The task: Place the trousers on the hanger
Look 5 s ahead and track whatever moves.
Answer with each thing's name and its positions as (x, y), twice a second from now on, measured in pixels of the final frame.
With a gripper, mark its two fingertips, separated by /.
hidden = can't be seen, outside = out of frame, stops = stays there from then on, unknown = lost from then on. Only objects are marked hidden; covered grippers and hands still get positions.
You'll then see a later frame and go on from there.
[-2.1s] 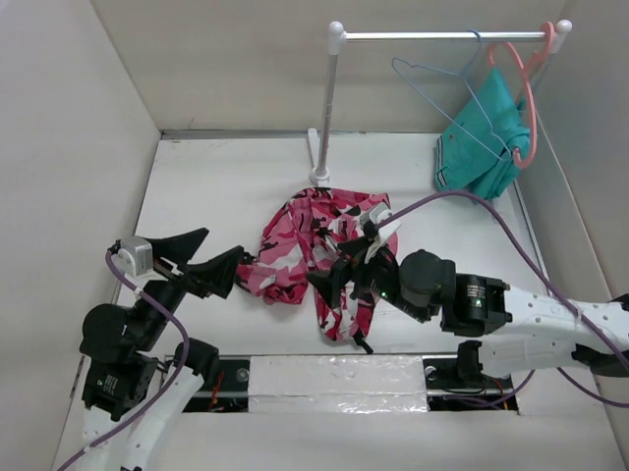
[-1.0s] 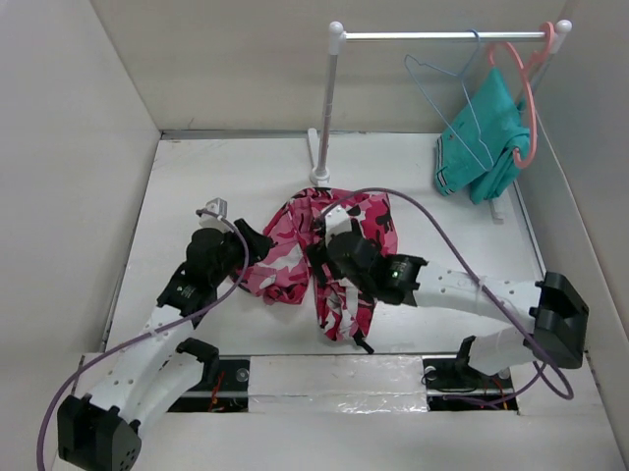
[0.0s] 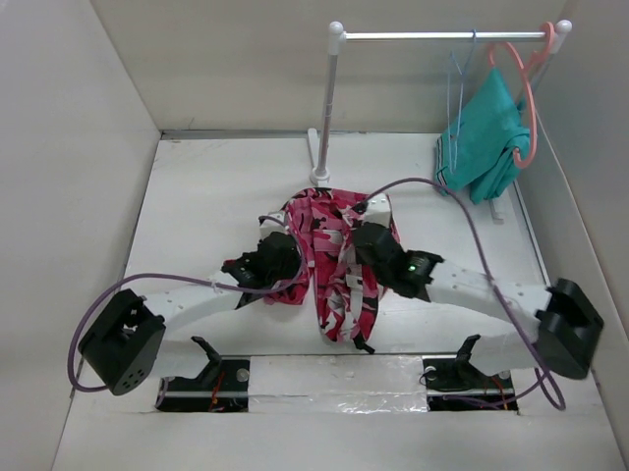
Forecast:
pink camouflage trousers: (324, 256) (341, 256) (360, 254) (374, 254) (370, 253) (371, 253) (367, 261) (365, 263) (368, 265) (378, 267) (378, 267)
robot's left gripper: (289, 261)/(300, 261) (292, 270)/(311, 270) (282, 254)/(285, 254) (240, 231)/(243, 230) (232, 225)/(235, 223) (275, 258)/(277, 258) (281, 279)/(298, 282) (220, 247)/(236, 236) (217, 259)/(231, 249) (238, 274)/(251, 269) (223, 265)/(239, 259)
robot's right gripper: (361, 238)/(361, 238) (429, 245)/(429, 245) (461, 240)/(461, 240) (498, 234)/(498, 234) (496, 206)/(515, 218) (379, 244)/(389, 240) (340, 224)/(340, 224) (302, 243)/(304, 240) (340, 303)/(340, 303) (356, 313)/(371, 300) (353, 309)/(368, 296)

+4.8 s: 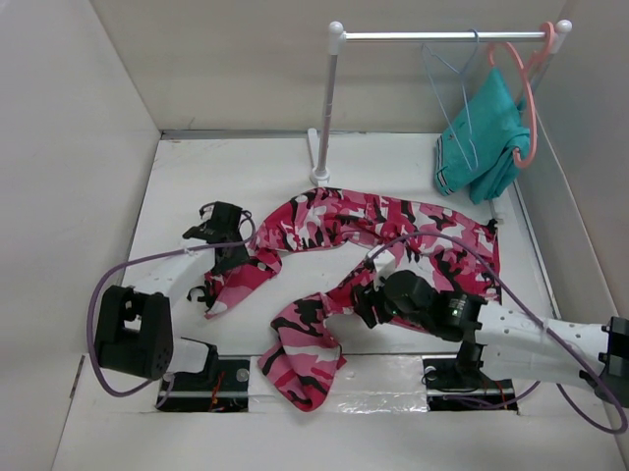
pink camouflage trousers: (378, 267) (378, 267) (374, 264) (369, 264) (369, 266) (371, 266) (371, 266) (371, 266) (371, 266) (363, 261) (351, 260)
robot's left gripper: (225, 269)/(241, 263) (234, 270)/(240, 268) (228, 238)/(231, 237) (200, 188)/(203, 187) (191, 180)/(194, 179) (225, 182)/(234, 181) (240, 188)/(243, 187) (256, 213)/(264, 212) (248, 210)/(251, 210) (158, 145)/(161, 143) (179, 160)/(190, 155)
robot's right gripper: (354, 308)/(369, 295) (356, 303)/(371, 291) (357, 303)/(373, 291) (356, 283)/(374, 272) (358, 280)/(376, 269) (361, 279)/(379, 268) (363, 283)/(363, 283) (360, 290)/(368, 284) (360, 290)/(369, 284) (363, 291)/(371, 285) (374, 284)/(374, 284)

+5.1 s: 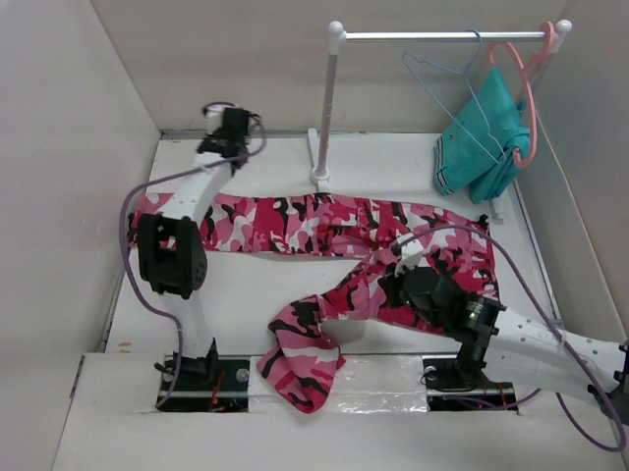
pink camouflage trousers: (349, 260) (349, 260) (349, 260) (349, 260) (350, 260) (356, 258) (366, 257) (366, 257) (366, 257) (364, 256) (358, 256)
robot's left gripper: (223, 165)/(226, 164) (320, 228)/(324, 229) (335, 267)/(347, 272) (323, 271)/(335, 275) (315, 264)/(327, 267) (310, 280)/(321, 284) (305, 304)/(316, 308) (258, 246)/(263, 246) (207, 225)/(216, 223) (240, 217)/(255, 216) (234, 209)/(249, 208)
robot's right gripper: (379, 279)/(379, 279) (452, 241)/(452, 241) (482, 235)/(501, 249) (480, 229)/(493, 240) (481, 234)/(481, 234) (508, 206)/(508, 206) (501, 199)/(516, 214) (343, 260)/(343, 260) (255, 372)/(260, 356) (262, 367)/(268, 354) (233, 290)/(233, 290)

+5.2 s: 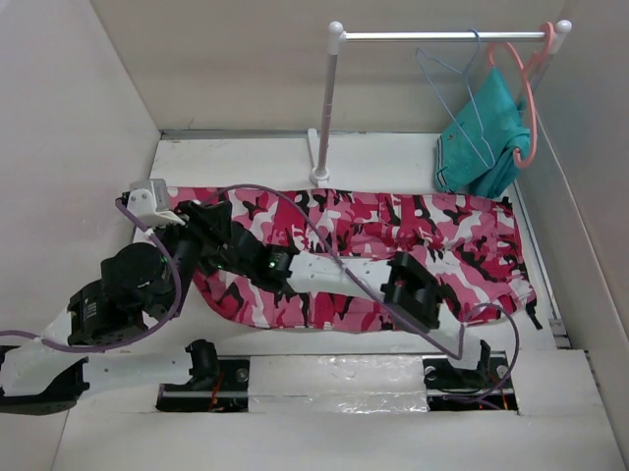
robot's left gripper: (217, 204)/(233, 202) (246, 200)/(262, 199) (274, 190)/(276, 190) (186, 246)/(194, 237) (190, 253)/(198, 244) (183, 258)/(190, 250) (184, 258)/(186, 256) (165, 232)/(166, 230) (157, 198)/(159, 197) (166, 212)/(179, 202) (155, 239)/(158, 235)
robot's right gripper: (185, 259)/(186, 258) (238, 288)/(249, 274) (371, 249)/(371, 249) (376, 266)/(376, 266) (373, 264)/(376, 262) (374, 262)/(376, 260) (375, 262)/(378, 260) (380, 256)/(383, 255) (396, 251)/(398, 250) (397, 255)/(407, 252) (401, 258)/(401, 258)

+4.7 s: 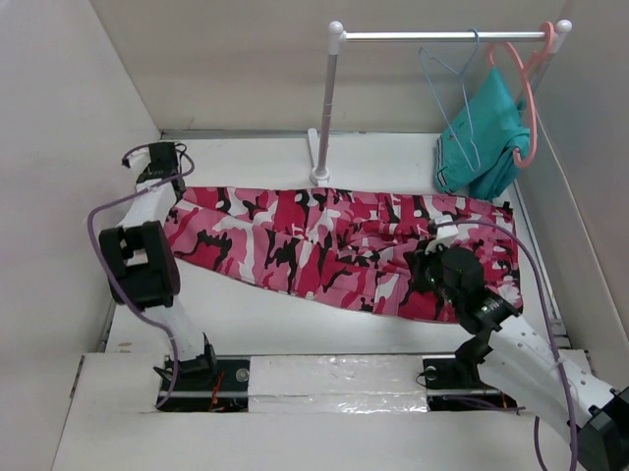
robot's left gripper: (165, 206)/(167, 203) (157, 252)/(162, 245) (156, 248)/(157, 245) (164, 214)/(165, 212) (173, 189)/(175, 187) (202, 197)/(204, 196) (209, 200)/(211, 199) stops
robot's right gripper: (404, 253)/(404, 253) (400, 263)/(400, 263) (394, 272)/(397, 271) (423, 270)/(423, 270) (487, 260)/(501, 271) (509, 291)/(512, 295) (505, 252)/(521, 268) (535, 283)/(535, 283) (507, 291)/(513, 304) (519, 290)/(524, 301) (526, 289)/(526, 289)

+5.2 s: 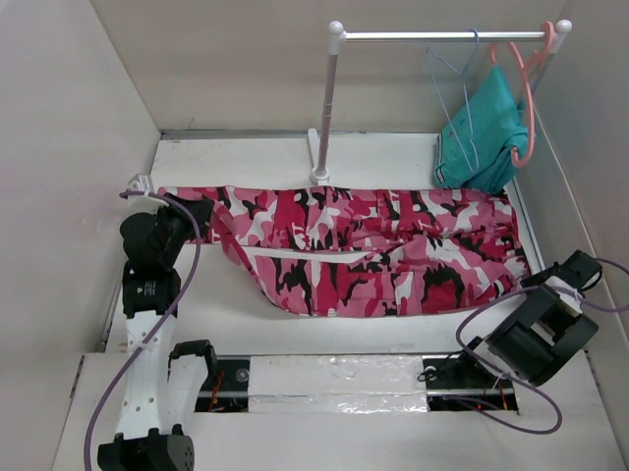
pink camouflage trousers: (368, 247) (374, 247) (364, 245) (354, 242) (347, 237) (342, 237) (342, 237) (343, 237) (344, 236) (344, 234) (344, 230)
robot's left gripper: (209, 201)/(211, 199) (191, 189)/(193, 188) (155, 209)/(157, 207) (145, 211)/(147, 209) (145, 190)/(147, 187) (152, 188)/(154, 186) (160, 193)/(161, 191) (163, 190)/(165, 188) (148, 187)/(149, 185) (153, 191)/(154, 189) (160, 176)/(161, 174)
robot's right gripper: (527, 288)/(527, 288) (558, 271)/(558, 271) (570, 263)/(570, 263) (557, 225)/(557, 225) (551, 207)/(551, 207) (533, 210)/(534, 210) (517, 246)/(523, 251) (528, 236)/(528, 236) (540, 229)/(540, 229) (542, 225)/(542, 225) (533, 219)/(533, 219)

